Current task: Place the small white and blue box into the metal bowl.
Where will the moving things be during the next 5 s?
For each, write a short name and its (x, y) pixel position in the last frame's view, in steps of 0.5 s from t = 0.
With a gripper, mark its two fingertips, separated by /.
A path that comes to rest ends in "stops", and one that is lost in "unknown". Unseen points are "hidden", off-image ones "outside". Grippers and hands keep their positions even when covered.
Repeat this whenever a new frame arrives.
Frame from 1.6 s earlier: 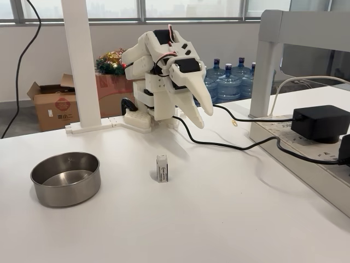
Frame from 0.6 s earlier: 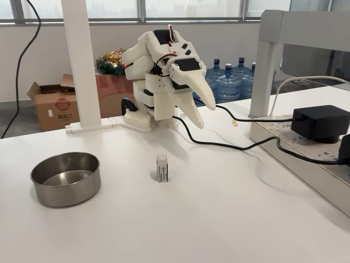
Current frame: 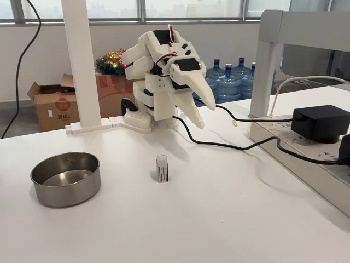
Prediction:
gripper: (204, 129)/(214, 115) (204, 129)/(214, 115) (204, 129)/(214, 115) (204, 129)/(214, 115) (204, 129)/(214, 115) (204, 129)/(214, 115) (204, 129)/(214, 115) (204, 129)/(214, 115) (204, 129)/(214, 115) (203, 128)/(204, 126) (203, 128)/(204, 126)

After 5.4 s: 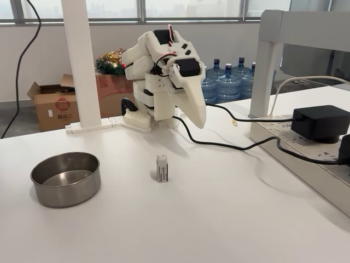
gripper: (203, 128)/(204, 126) (221, 95)/(222, 92) (193, 101)/(190, 99) (172, 117)/(169, 117) (156, 121)/(152, 121) (157, 131)/(153, 131) (169, 128)/(166, 128) (170, 124)/(166, 125) (170, 138)/(167, 138) (170, 146)/(166, 146) (169, 148)/(165, 148)

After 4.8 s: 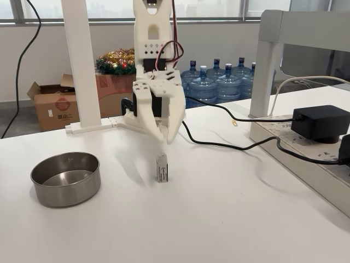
gripper: (170, 147)/(166, 147) (168, 149)/(165, 149) (168, 149)/(165, 149) (168, 153)/(160, 153) (169, 155)/(131, 156) (179, 158)/(141, 161) (178, 163)/(141, 166) (178, 169)/(142, 172) (177, 172)/(142, 175) stops

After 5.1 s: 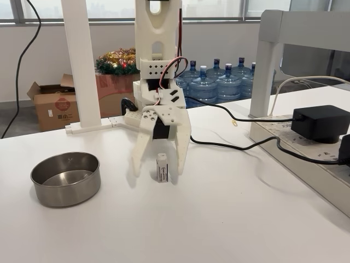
small white and blue box: (162, 169) (162, 169) (162, 169) (158, 164) (148, 153) (113, 140) (76, 131) (67, 129) (73, 133) (74, 167) (74, 175)
gripper: (177, 173)/(144, 176) (173, 174)/(149, 176) (167, 174)/(152, 175) (167, 173)/(162, 173) (159, 167)/(155, 167) (116, 138)/(112, 137) (64, 128)/(62, 128) (62, 128)/(60, 127) (72, 131)/(70, 130) (75, 132)/(67, 130) (94, 134)/(94, 134)

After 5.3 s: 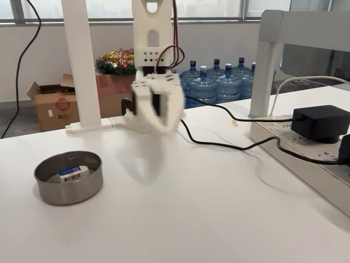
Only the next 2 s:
gripper: (171, 137)/(170, 137) (226, 116)/(226, 116) (233, 111)/(233, 111) (212, 125)/(212, 125) (212, 125)/(212, 125)

